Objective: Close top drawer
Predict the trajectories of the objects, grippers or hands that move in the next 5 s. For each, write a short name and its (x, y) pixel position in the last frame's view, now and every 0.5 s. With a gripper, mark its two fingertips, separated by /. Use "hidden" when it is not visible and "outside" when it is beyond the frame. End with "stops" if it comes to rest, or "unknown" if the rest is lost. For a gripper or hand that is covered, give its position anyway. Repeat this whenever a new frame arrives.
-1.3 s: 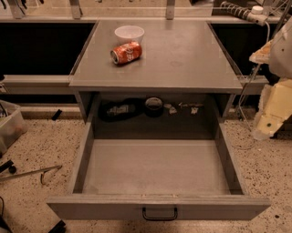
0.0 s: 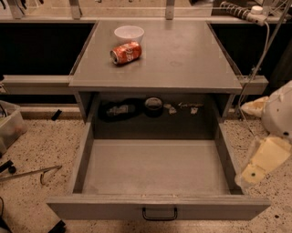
gray drawer with black handle: (157, 159) (157, 159) (157, 159) (157, 159) (157, 159) (157, 159) (157, 159) (157, 159) (157, 159) (157, 158) (157, 147)
white gripper with yellow fingers: (242, 108)/(239, 184) (233, 145)/(236, 221) (229, 176)/(233, 231) (227, 194)/(230, 231) (221, 213)/(224, 231) (210, 223)/(211, 230) (189, 215)/(191, 221) (180, 203)/(181, 208) (178, 201)/(179, 206) (179, 201)/(180, 206) (178, 197)/(179, 202)

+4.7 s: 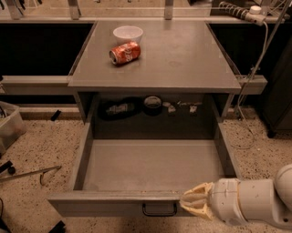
gray drawer with black handle: (157, 157) (157, 145) (157, 139) (157, 133) (156, 132) (156, 125) (156, 116) (156, 115) (156, 112) (155, 106) (155, 104)
white gripper with yellow fingers: (180, 199)/(180, 203) (178, 194)/(178, 198) (177, 184)/(177, 189) (176, 175)/(176, 180) (176, 172)/(176, 177) (174, 167)/(174, 172) (170, 156)/(170, 160) (170, 153)/(169, 157) (170, 145)/(169, 149) (166, 130)/(165, 134) (168, 127)/(167, 131)

